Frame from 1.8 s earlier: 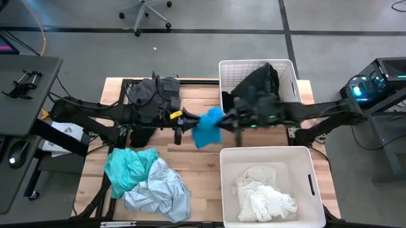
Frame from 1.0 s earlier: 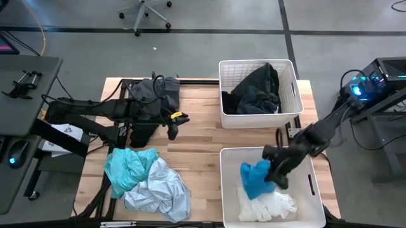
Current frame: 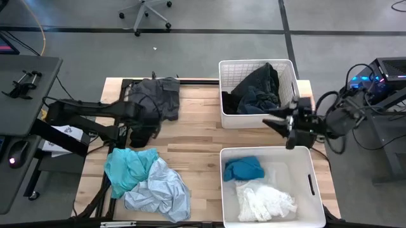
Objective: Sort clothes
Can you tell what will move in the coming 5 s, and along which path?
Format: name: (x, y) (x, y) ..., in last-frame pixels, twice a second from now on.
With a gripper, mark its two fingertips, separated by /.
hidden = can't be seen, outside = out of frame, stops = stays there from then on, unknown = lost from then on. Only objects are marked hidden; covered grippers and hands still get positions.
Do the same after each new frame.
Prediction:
black cloth: (143, 132) (143, 132) (170, 120) (203, 104) (207, 113) (217, 122) (248, 94) (249, 97) (249, 99) (250, 100) (252, 100)
robot's left gripper: (142, 127)/(145, 128) (144, 130)/(149, 132) (159, 131)/(159, 131) (197, 103)/(197, 103) (203, 108)/(203, 108) (208, 117)/(208, 117) (200, 107)/(201, 110) (191, 99)/(192, 101) (182, 91)/(183, 93) (175, 85)/(176, 87) (157, 83)/(163, 86)
robot's right gripper: (263, 121)/(265, 112) (252, 120)/(255, 112) (239, 128)/(242, 119) (218, 118)/(222, 110) (210, 115)/(214, 100) (204, 123)/(205, 122) (256, 79)/(257, 78) (260, 90)/(269, 88) (251, 95)/(259, 95) (252, 96)/(259, 95) (242, 80)/(253, 78)

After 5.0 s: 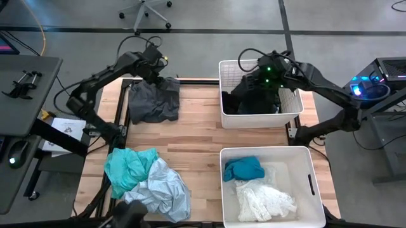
dark grey garment: (154, 100) (156, 106) (164, 112) (178, 103) (188, 107) (198, 107) (222, 95) (255, 91) (255, 93) (255, 96) (255, 97)
robot's left gripper: (157, 83)/(163, 86) (159, 100)/(164, 104) (170, 109)/(171, 109) (180, 95)/(180, 95) (188, 94)/(188, 94) (195, 101)/(195, 101) (190, 86)/(190, 88) (187, 79)/(188, 81) (186, 81)/(187, 83) stops
robot's right gripper: (242, 80)/(253, 78) (234, 90)/(244, 86) (230, 90)/(241, 85) (220, 90)/(229, 84) (196, 96)/(203, 87) (195, 97)/(197, 93) (237, 61)/(239, 60) (260, 69)/(262, 69) (263, 94)/(265, 93) (263, 86)/(272, 83) (249, 83)/(256, 82)

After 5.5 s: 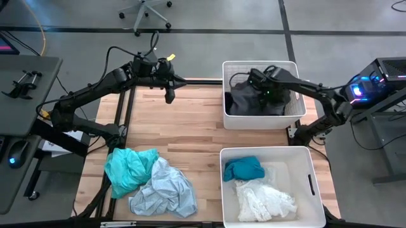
turquoise garment: (129, 170) (129, 170) (129, 170) (129, 170) (129, 170) (129, 170) (129, 170) (129, 170) (129, 170) (131, 167) (133, 162)
robot's left gripper: (186, 82)/(186, 84) (185, 81)/(186, 83) (185, 81)/(186, 83) (185, 82)/(186, 84) (185, 82)/(186, 84) (185, 82)/(185, 84) (171, 96)/(172, 98) (149, 135)/(148, 136) (145, 149)/(144, 152) (148, 159)/(149, 165) (155, 149)/(155, 149)
robot's right gripper: (265, 101)/(271, 99) (262, 96)/(267, 94) (268, 110)/(274, 108) (264, 103)/(270, 101) (255, 95)/(261, 93) (253, 105)/(258, 105) (253, 86)/(264, 83) (230, 93)/(238, 87) (225, 105)/(232, 101) (223, 119)/(229, 113) (227, 136)/(231, 128)

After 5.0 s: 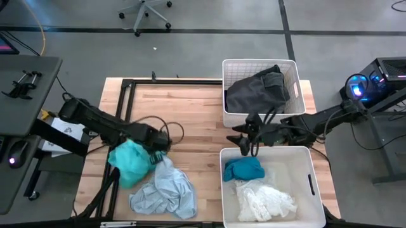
turquoise garment: (133, 162) (195, 118) (200, 119) (207, 125) (233, 155) (258, 183) (260, 187) stops
robot's left gripper: (155, 149)/(155, 149) (182, 112)/(182, 112) (208, 108)/(208, 108) (224, 117)/(224, 117) (206, 105)/(207, 110) (210, 107)/(211, 112) (209, 109)/(210, 114) (193, 128)/(194, 132) (169, 156)/(171, 159) (165, 173)/(164, 178) (158, 189)/(150, 197)
robot's right gripper: (227, 136)/(231, 128) (218, 138)/(222, 128) (208, 125)/(211, 113) (209, 122)/(209, 119) (245, 151)/(245, 151) (272, 182)/(272, 181) (278, 191)/(280, 188) (283, 192)/(288, 186) (259, 180)/(263, 177) (258, 179)/(265, 174) (249, 161)/(255, 154)

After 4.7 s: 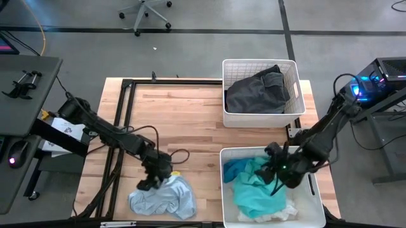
light blue shirt: (164, 194) (165, 194) (171, 189) (191, 158) (209, 138) (202, 147) (221, 147) (242, 152) (253, 165) (264, 178) (265, 185)
robot's left gripper: (162, 183)/(158, 190) (162, 187)/(155, 197) (165, 186)/(165, 188) (186, 153)/(186, 154) (202, 136)/(202, 137) (205, 138)/(205, 139) (199, 130)/(199, 138) (196, 129)/(195, 138) (195, 121)/(196, 130) stops
robot's right gripper: (255, 173)/(261, 167) (248, 159)/(254, 152) (247, 156)/(253, 149) (237, 156)/(242, 147) (211, 145)/(214, 132) (199, 144)/(199, 143) (221, 136)/(221, 136) (270, 161)/(270, 160) (269, 197)/(269, 196) (280, 207)/(282, 203) (261, 163)/(263, 161)

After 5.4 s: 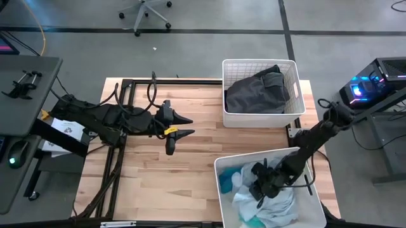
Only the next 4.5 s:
teal blue cloth: (237, 178) (235, 171) (234, 165) (232, 158) (237, 164) (240, 168) (240, 169) (240, 171) stops
turquoise garment: (260, 198) (259, 189) (258, 181) (257, 173) (259, 182) (260, 189) (260, 191) (261, 193) stops
light blue shirt: (266, 191) (264, 182) (262, 173) (259, 163) (263, 174) (265, 183) (266, 187) (267, 188) stops
solid white bin: (270, 193) (268, 184) (267, 174) (265, 165) (269, 177) (271, 185) (271, 187) stops
robot's left gripper: (193, 121)/(195, 130) (191, 123)/(193, 131) (195, 134)/(196, 141) (199, 152)/(199, 159) (214, 155)/(215, 161) (214, 152)/(215, 158) (212, 154)/(212, 159) (227, 145)/(228, 148) (217, 137)/(218, 139) (191, 119)/(191, 121)
robot's right gripper: (254, 190)/(255, 189) (256, 182)/(256, 181) (238, 148)/(239, 147) (250, 159)/(251, 158) (272, 199)/(273, 198) (270, 223)/(270, 222) (269, 205)/(269, 205) (260, 185)/(260, 185) (261, 156)/(261, 156) (256, 132)/(256, 132)

